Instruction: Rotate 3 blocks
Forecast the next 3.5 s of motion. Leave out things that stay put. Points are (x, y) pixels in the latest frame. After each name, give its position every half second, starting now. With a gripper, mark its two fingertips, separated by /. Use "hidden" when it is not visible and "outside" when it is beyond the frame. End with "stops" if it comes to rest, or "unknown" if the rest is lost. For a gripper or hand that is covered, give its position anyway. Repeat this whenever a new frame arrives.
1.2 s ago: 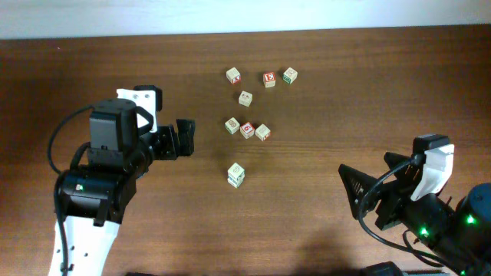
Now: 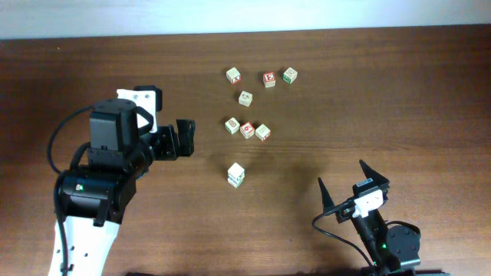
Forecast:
robot's left gripper: (150, 124)/(192, 123) (150, 124)/(192, 123) (150, 124)/(192, 123) (104, 147)/(147, 139) (109, 174)/(152, 169) (110, 177)/(153, 173) stops

